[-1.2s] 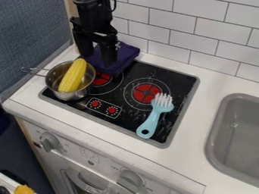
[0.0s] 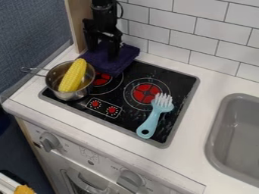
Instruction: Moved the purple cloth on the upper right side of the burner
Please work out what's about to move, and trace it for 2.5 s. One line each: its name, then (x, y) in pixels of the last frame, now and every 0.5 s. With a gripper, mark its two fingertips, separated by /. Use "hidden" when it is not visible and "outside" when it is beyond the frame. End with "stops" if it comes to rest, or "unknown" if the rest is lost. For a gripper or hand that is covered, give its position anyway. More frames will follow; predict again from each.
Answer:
purple cloth: (109, 57) (129, 63) (148, 68) (167, 74) (174, 76) (176, 76)
black robot gripper: (91, 51)/(112, 60) (111, 57)/(133, 66) (131, 63)/(154, 72) (151, 69)/(175, 79) (158, 68)/(184, 78) (161, 67)/(188, 77)

